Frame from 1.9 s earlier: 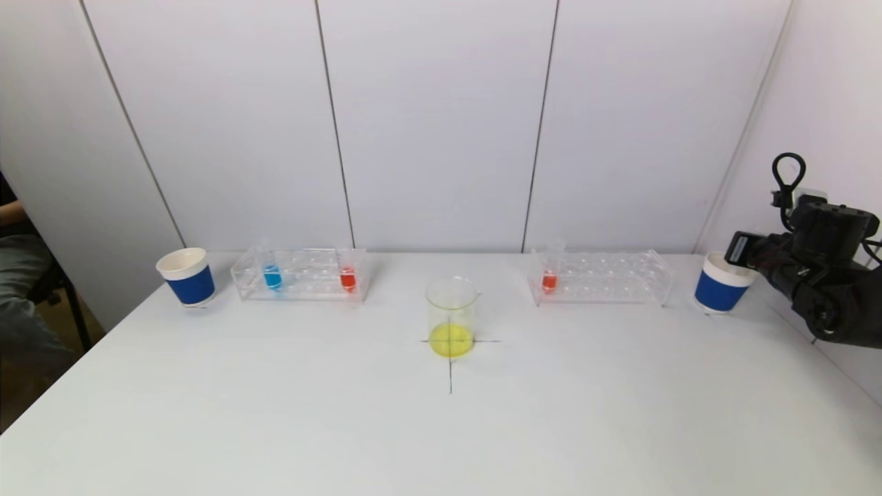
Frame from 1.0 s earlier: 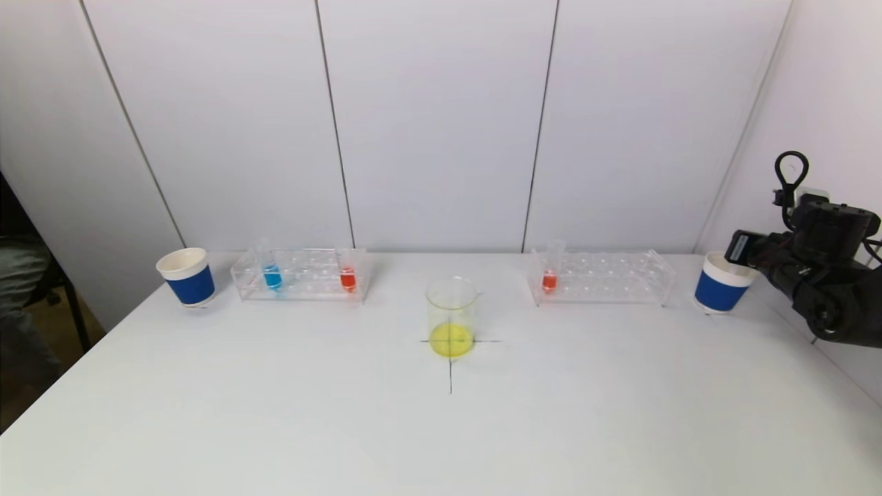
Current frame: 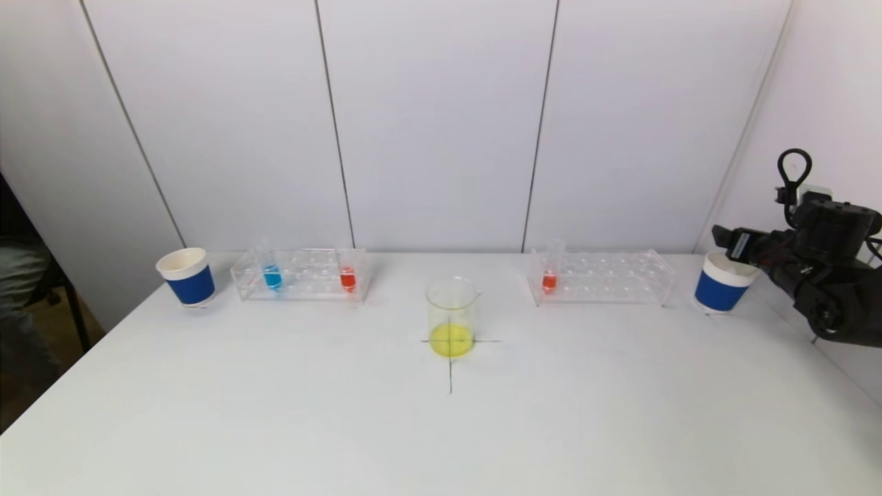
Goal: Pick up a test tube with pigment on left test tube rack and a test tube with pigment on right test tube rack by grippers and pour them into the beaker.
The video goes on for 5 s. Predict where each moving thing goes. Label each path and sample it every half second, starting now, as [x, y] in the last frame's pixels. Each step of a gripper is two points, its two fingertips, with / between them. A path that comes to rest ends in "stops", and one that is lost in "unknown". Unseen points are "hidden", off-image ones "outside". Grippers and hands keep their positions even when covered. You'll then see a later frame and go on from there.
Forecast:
robot's right gripper: [723, 224]/[788, 239] [724, 204]/[792, 218] [697, 188]/[771, 199] [728, 203]/[813, 212] [792, 248]/outside [867, 364]/outside outside outside outside stops

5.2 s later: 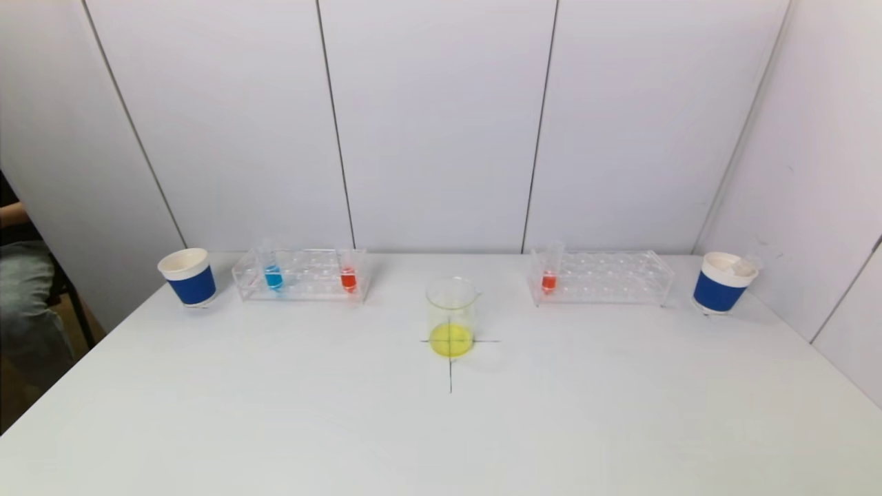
robot's left gripper: outside outside outside outside outside outside [76, 176]/[166, 192] [160, 208]/[230, 218] [199, 233]/[258, 243] [223, 255]/[275, 264] [231, 248]/[281, 257]

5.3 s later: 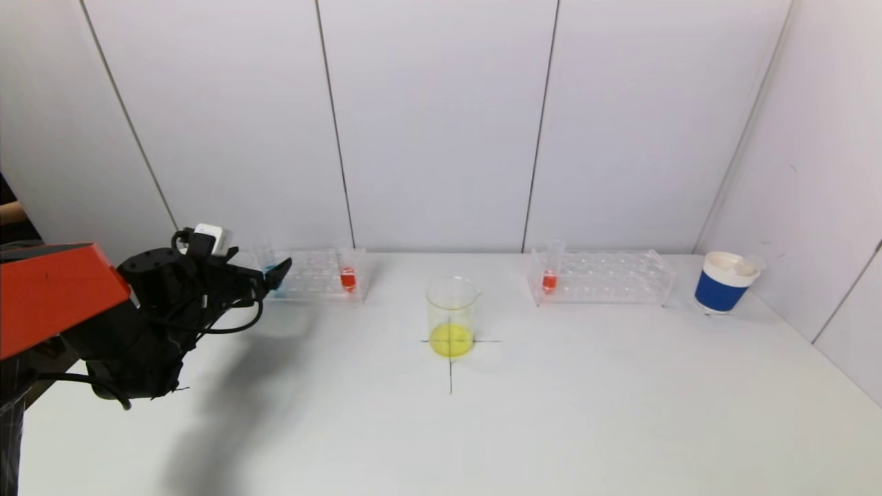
robot's left gripper: [234, 246]/[283, 255] [231, 243]/[279, 250] [234, 240]/[282, 248] [241, 240]/[288, 248] [243, 243]/[290, 251] [244, 243]/[290, 251] [244, 240]/[290, 248] [244, 240]/[290, 248] [258, 243]/[275, 245] stops

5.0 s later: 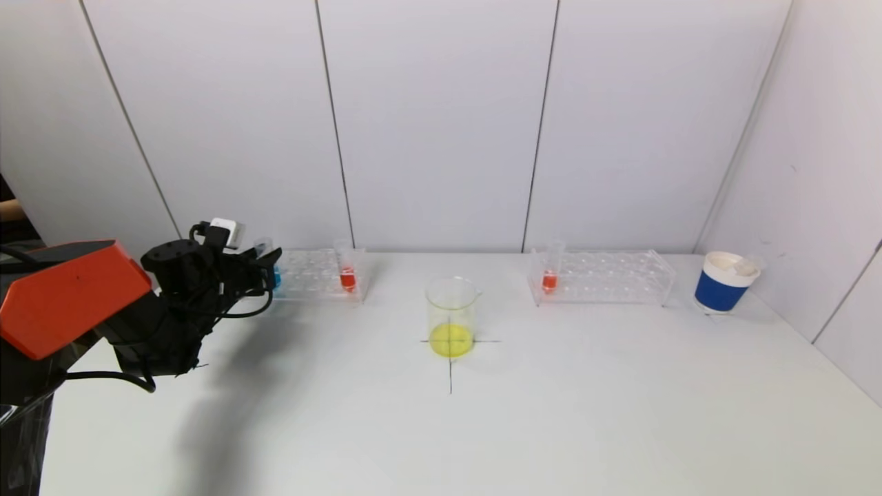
test tube with blue pigment: [270, 265] [266, 254] [259, 233] [284, 207] [309, 181] [334, 157] [369, 157] [398, 165] [415, 181] [422, 194] [428, 206]
robot's left gripper: [260, 242]/[271, 244] [256, 231]/[267, 233] [251, 208]/[262, 210] [253, 167]/[266, 170] [284, 126]/[297, 131] [332, 127]/[346, 133] [374, 127]/[388, 133] [408, 134]/[420, 145] [435, 156]/[443, 171] [448, 173]/[453, 190] [455, 182]/[459, 199]

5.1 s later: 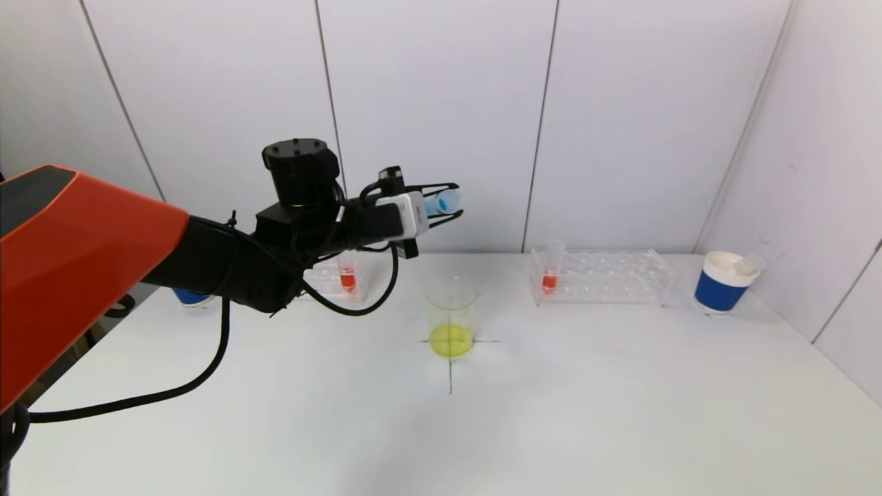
test tube with blue pigment: [429, 208] [428, 223] [428, 238] [426, 250] [420, 252] [415, 254] [412, 255] [417, 254] [420, 254] stops
robot's left gripper: [456, 182]/[460, 199] [460, 193]/[463, 210] [458, 209]/[460, 225] [455, 236]/[455, 252] [451, 244]/[451, 260] [440, 238]/[437, 253] [439, 242]/[434, 257] [442, 240]/[437, 255] [447, 241]/[441, 255] [447, 240]/[441, 253] [456, 247]/[450, 260]

